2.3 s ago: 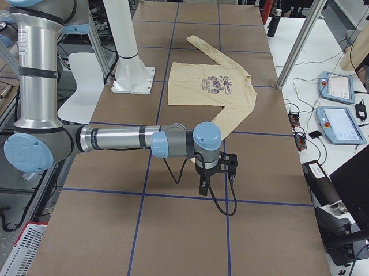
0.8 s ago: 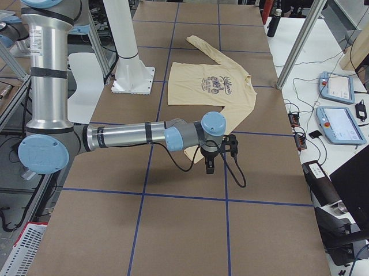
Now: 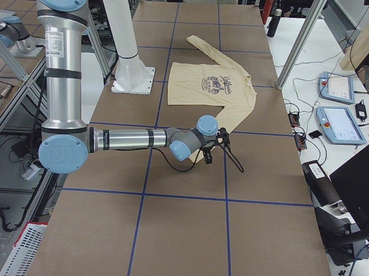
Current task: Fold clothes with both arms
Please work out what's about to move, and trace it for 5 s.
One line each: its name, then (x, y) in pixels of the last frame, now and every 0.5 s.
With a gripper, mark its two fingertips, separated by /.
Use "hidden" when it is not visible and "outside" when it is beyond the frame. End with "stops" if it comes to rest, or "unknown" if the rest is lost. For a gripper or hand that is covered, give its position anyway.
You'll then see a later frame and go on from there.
robot's right gripper: (202, 145)/(206, 160) (198, 148)/(202, 162) (194, 152)/(197, 166) (191, 155)/(194, 167) (193, 154)/(195, 163) (194, 150)/(196, 157) (194, 149)/(194, 152) (194, 150)/(195, 156) (194, 152)/(196, 160) stops

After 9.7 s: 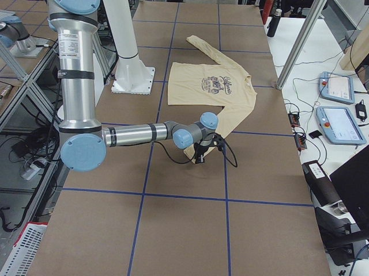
yellow long-sleeved printed shirt: (214, 90) (214, 90) (214, 90) (214, 89) (215, 86) (215, 85) stops
robot's left gripper: outside outside outside outside outside outside outside outside outside outside outside/(220, 1)
robot's right gripper: (196, 157)/(197, 164) (197, 159)/(197, 159) (199, 149)/(199, 149) (208, 124)/(208, 124) (223, 87)/(223, 87) (238, 56)/(238, 56) (242, 57)/(242, 57) (241, 58)/(241, 58) (242, 53)/(242, 57) (243, 46)/(243, 57) (236, 53)/(236, 64)

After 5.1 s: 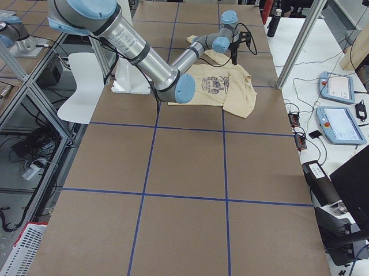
robot's left gripper: outside/(219, 3) (209, 13)/(210, 16) (200, 25)/(202, 28) (196, 30)/(198, 35) (193, 32)/(195, 37) (191, 35)/(193, 39) (192, 36)/(193, 40) (192, 37)/(192, 38) (191, 36)/(191, 36) (193, 33)/(193, 33) (208, 31)/(208, 31)
robot's right gripper: (235, 55)/(235, 66) (226, 74)/(227, 84) (215, 87)/(217, 98) (212, 89)/(213, 100) (212, 90)/(213, 100) (212, 90)/(213, 101) (212, 90)/(213, 101) (211, 90)/(212, 101) (211, 92)/(212, 103) (209, 97)/(210, 108) (203, 110)/(205, 121)

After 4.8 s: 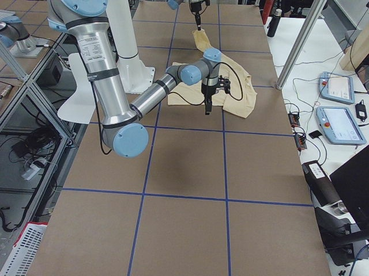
robot's left gripper: (201, 31)/(201, 31) (218, 31)/(218, 31) (230, 39)/(230, 39) (233, 56)/(233, 56) (234, 68)/(234, 68) (224, 83)/(224, 83) (223, 88)/(223, 88) (222, 87)/(224, 86) (219, 79)/(223, 77) (211, 63)/(215, 62) (204, 48)/(207, 47)
robot's right gripper: (206, 105)/(207, 116) (201, 116)/(203, 127) (201, 118)/(203, 130) (201, 119)/(203, 130) (202, 120)/(203, 131) (202, 120)/(204, 131) (203, 119)/(204, 130) (204, 116)/(206, 127) (207, 108)/(208, 120) (200, 96)/(199, 108) (186, 93)/(184, 105)

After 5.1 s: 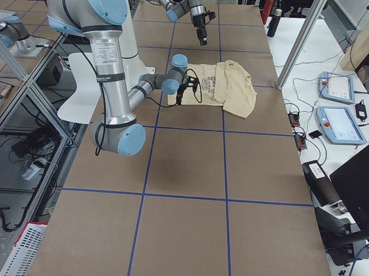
robot's left gripper: (203, 47)/(206, 46) (202, 45)/(205, 44) (202, 44)/(205, 44) (202, 44)/(205, 43) (203, 44)/(206, 43) (203, 44)/(206, 43) (202, 44)/(205, 44) (192, 49)/(195, 52) (180, 55)/(182, 59) (175, 58)/(177, 63) (172, 61)/(174, 66)
robot's right gripper: (184, 93)/(182, 104) (174, 94)/(172, 105) (171, 97)/(169, 107) (170, 100)/(169, 108) (170, 101)/(169, 107) (170, 101)/(169, 103) (170, 97)/(170, 97) (172, 92)/(172, 93) (174, 88)/(174, 89) stops

